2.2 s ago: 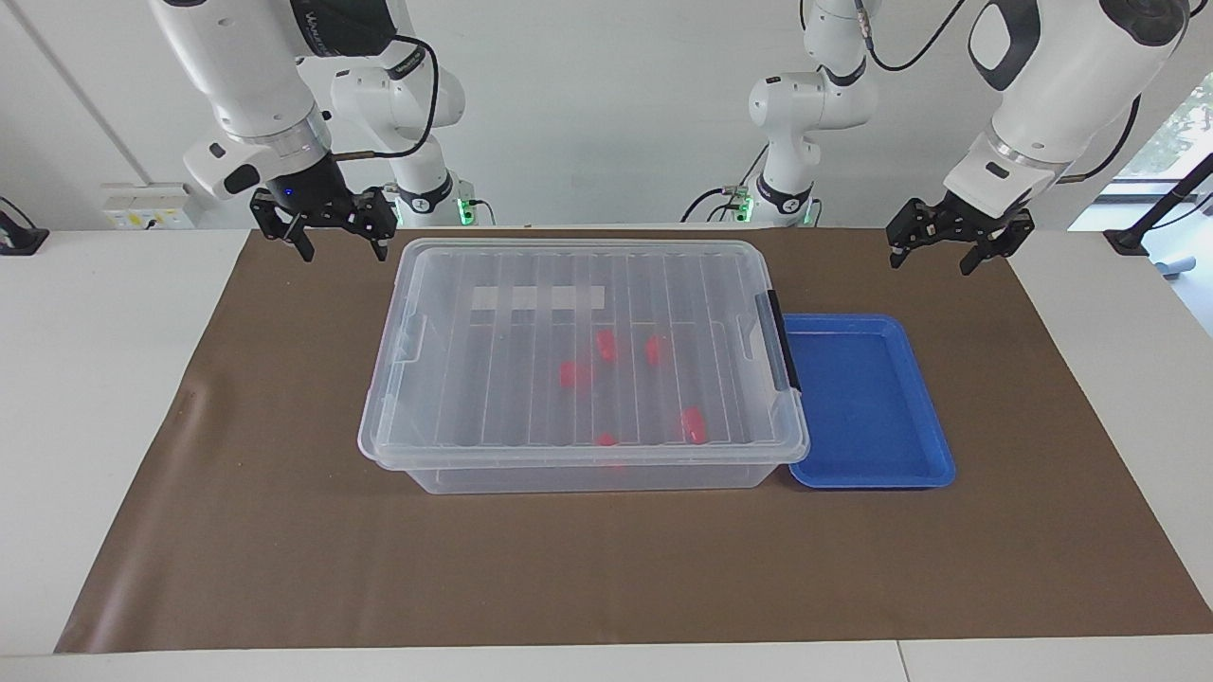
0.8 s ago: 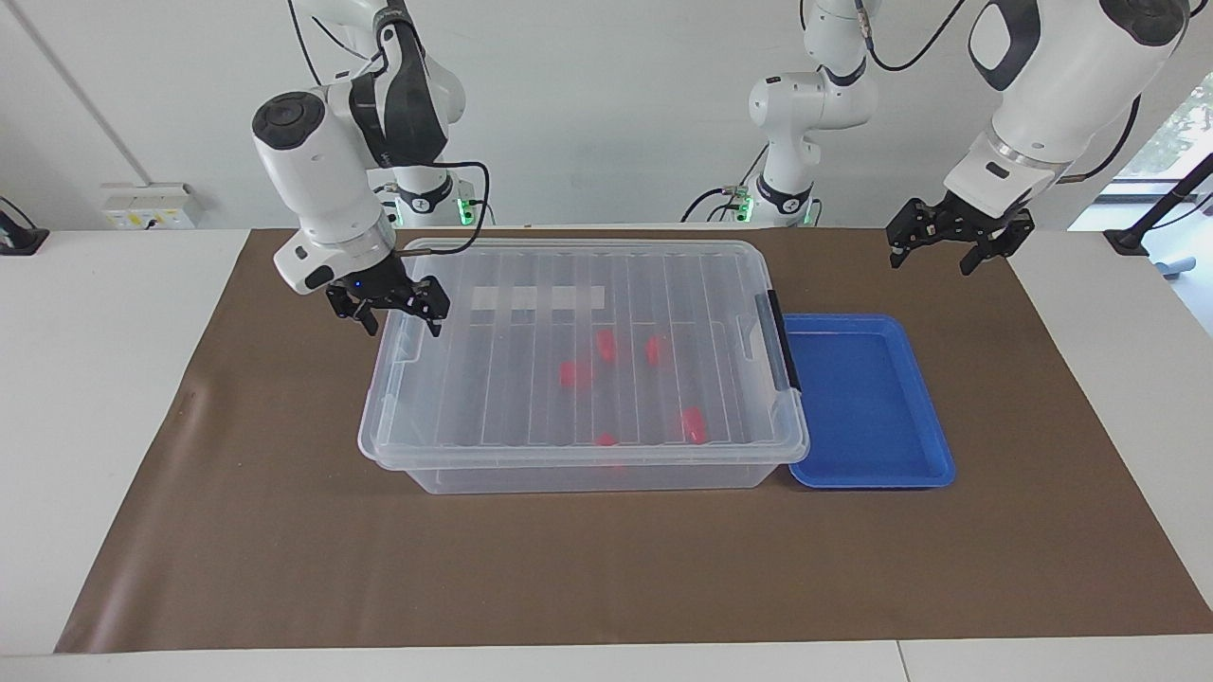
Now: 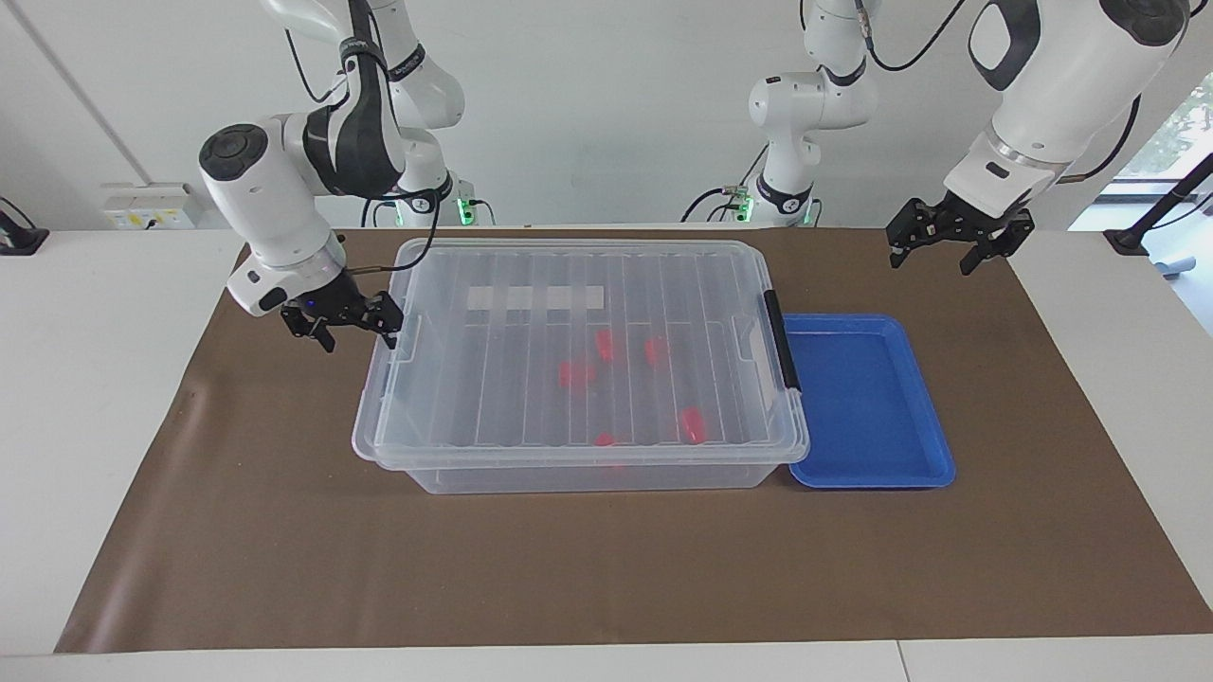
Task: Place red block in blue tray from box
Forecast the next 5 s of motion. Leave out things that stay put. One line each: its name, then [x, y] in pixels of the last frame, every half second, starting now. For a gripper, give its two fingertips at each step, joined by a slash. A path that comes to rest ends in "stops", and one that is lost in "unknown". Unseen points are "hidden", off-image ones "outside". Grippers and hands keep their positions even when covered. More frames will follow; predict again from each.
clear plastic lid: [578, 349] [533, 348] [490, 347] [460, 346] [437, 345] [422, 345] stops
red block: [692, 424] [692, 424] [692, 424] [692, 424] [692, 424] [692, 424] [692, 424] [692, 424] [697, 425] [727, 389] [795, 355]
robot's left gripper: [901, 261]/[967, 266] [901, 261]/[967, 266] [901, 261]/[967, 266] [898, 261]/[964, 266] [833, 281]/[899, 287] [724, 321]/[783, 320] [682, 382]/[736, 379] [672, 419]/[721, 414] [682, 429]/[703, 427] [715, 400]/[734, 396] [782, 338]/[804, 336]
robot's right gripper: [333, 348]/[391, 345] [287, 352]/[346, 346] [248, 351]/[309, 344] [214, 347]/[277, 340] [189, 345]/[254, 336] [172, 343]/[238, 334] [169, 335]/[238, 324] [277, 290]/[347, 283] [313, 273]/[381, 271] [309, 274]/[377, 271] [210, 289]/[268, 284]

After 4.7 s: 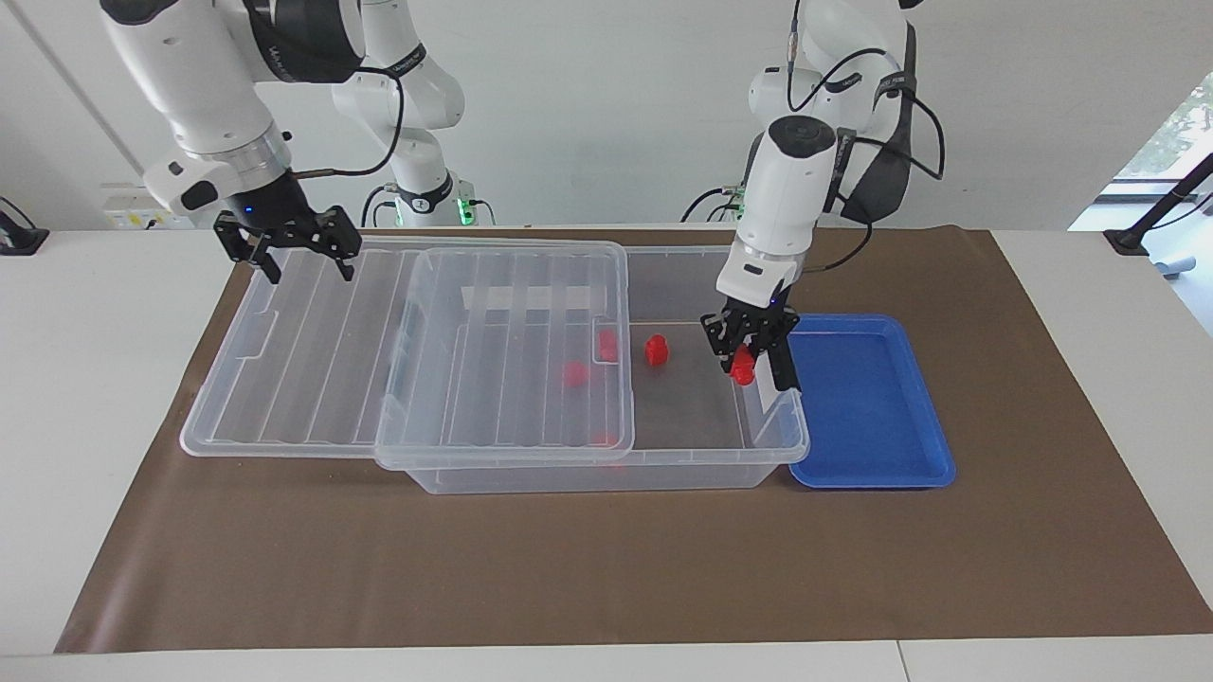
clear plastic lid: [421, 345] [421, 345] [421, 345] [437, 346] [488, 347] [529, 347] [560, 347] [584, 349] stops
red block: [743, 366] [820, 351] [857, 383] [864, 403] stops
robot's left gripper: [730, 369]/[750, 366] [810, 341]/[832, 340] [850, 388]/[870, 388] [858, 404]/[877, 405] [844, 401]/[886, 403] [854, 387]/[910, 389] [867, 342]/[928, 342] [895, 275]/[962, 276] [901, 265]/[966, 265] stops
robot's right gripper: [279, 278]/[348, 276] [192, 299]/[230, 295] [198, 338]/[199, 338] [230, 346]/[231, 346] [280, 353]/[281, 353] [324, 355]/[325, 355] [357, 353]/[358, 353] [375, 352]/[376, 352] [345, 333]/[370, 333] [274, 267]/[341, 269] [265, 262]/[334, 265]

